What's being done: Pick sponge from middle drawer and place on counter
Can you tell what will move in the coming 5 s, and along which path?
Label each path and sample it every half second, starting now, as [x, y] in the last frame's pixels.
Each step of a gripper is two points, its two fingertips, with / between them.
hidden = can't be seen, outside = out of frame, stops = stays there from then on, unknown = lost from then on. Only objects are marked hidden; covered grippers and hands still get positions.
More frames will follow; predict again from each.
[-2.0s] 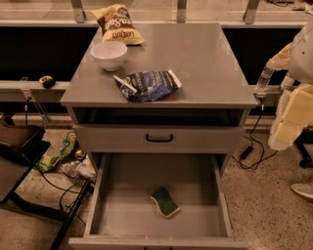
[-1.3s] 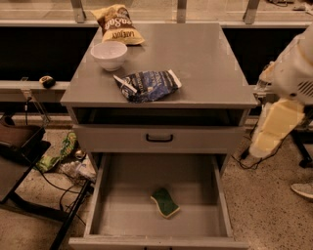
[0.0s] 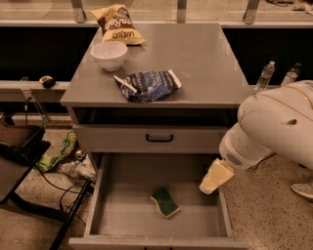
robot gripper with yellow fingers: [204, 190]/[231, 138] [196, 193]/[223, 144] [174, 203]/[198, 160] [158, 203]/[181, 166] [142, 204]/[165, 170] [146, 210]/[168, 178] [148, 211]/[169, 180] [148, 213]/[168, 182] [151, 211]/[169, 184] [152, 214]/[170, 187] [154, 217]/[172, 191]

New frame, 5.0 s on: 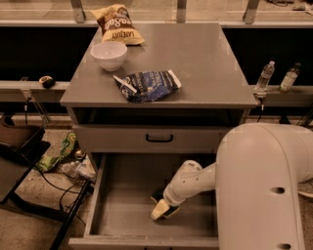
green and yellow sponge: [165, 203] [165, 203] [165, 203] [166, 202] [166, 201] [170, 197] [171, 193] [168, 193] [168, 175] [190, 149] [216, 130]
robot gripper with yellow fingers: [154, 217]/[172, 191] [157, 216]/[171, 193] [157, 215]/[171, 193] [159, 213]/[171, 195] [161, 211]/[171, 196] [166, 206]/[174, 195] [167, 202]/[176, 191] [164, 203]/[174, 191] [163, 186]/[174, 173] [185, 159]/[196, 145] [210, 142]/[221, 125]

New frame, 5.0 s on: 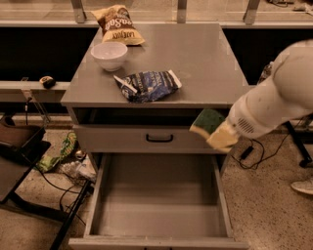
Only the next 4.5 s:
green and yellow sponge: [216, 130] [221, 108] [217, 83] [211, 74] [205, 70] [202, 69] [202, 70] [199, 72] [199, 76] [200, 78]
robot gripper with yellow fingers: [210, 142]/[221, 125] [214, 120]/[224, 104] [208, 93]/[220, 79] [202, 84]/[214, 70] [198, 80]/[209, 67] [193, 79]/[206, 67] [194, 79]/[206, 67] [188, 81]/[207, 62] [185, 81]/[210, 57] [182, 82]/[212, 55]

